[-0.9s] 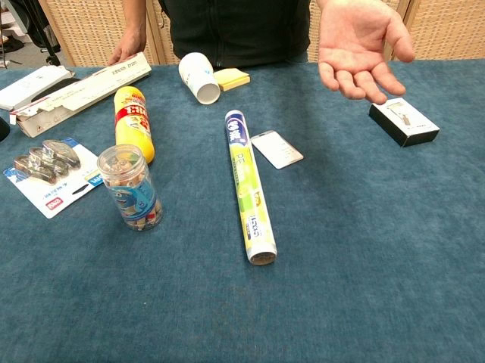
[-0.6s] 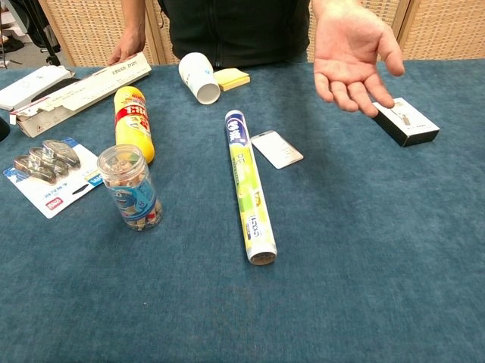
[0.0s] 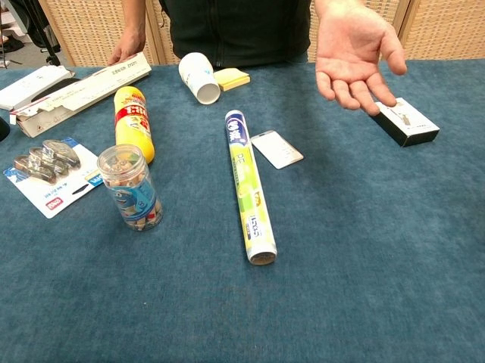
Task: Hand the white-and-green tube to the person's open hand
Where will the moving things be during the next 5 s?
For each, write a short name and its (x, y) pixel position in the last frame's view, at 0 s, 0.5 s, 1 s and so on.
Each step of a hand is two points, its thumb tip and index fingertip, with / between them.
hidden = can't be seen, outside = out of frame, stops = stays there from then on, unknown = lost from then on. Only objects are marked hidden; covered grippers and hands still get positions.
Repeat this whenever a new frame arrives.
white-and-green plastic wrap tube: (249, 185) (249, 185) (249, 185) (249, 185) (249, 185) (270, 172) (274, 163) (272, 166) (270, 170) (269, 169) (286, 160)
black-and-white robot hand: outside (445, 268)/(381, 174) (356, 227)/(300, 220) (270, 220)/(227, 230) (262, 241)/(231, 248) (322, 223)/(306, 230) (376, 197)/(356, 201) (387, 208)/(352, 161) (354, 194)/(328, 148) (331, 183)/(314, 159) (347, 169)/(332, 150)
human hand on the right: (401, 72)/(393, 104) (397, 73)/(389, 104) (396, 69)/(389, 100) (396, 68)/(388, 99) (391, 74)/(383, 105) (390, 75)/(382, 106) (387, 73)/(378, 103) (386, 71)/(377, 102) (386, 72)/(377, 102) (382, 76)/(373, 106) (382, 76)/(373, 106)

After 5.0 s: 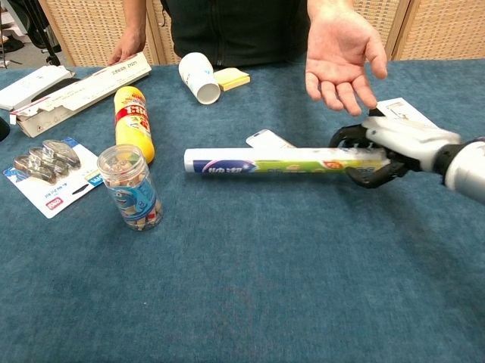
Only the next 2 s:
white-and-green plastic wrap tube: (286, 160) (380, 173) (479, 117) (404, 26) (378, 38)
black-and-white robot hand: (347, 169)/(332, 150) (456, 172)/(421, 150) outside outside (450, 65)/(426, 9)
human hand on the right: (382, 76)/(373, 106) (382, 77)/(373, 107) (383, 79)/(374, 109) (389, 76)/(380, 105) (383, 43)/(391, 80)

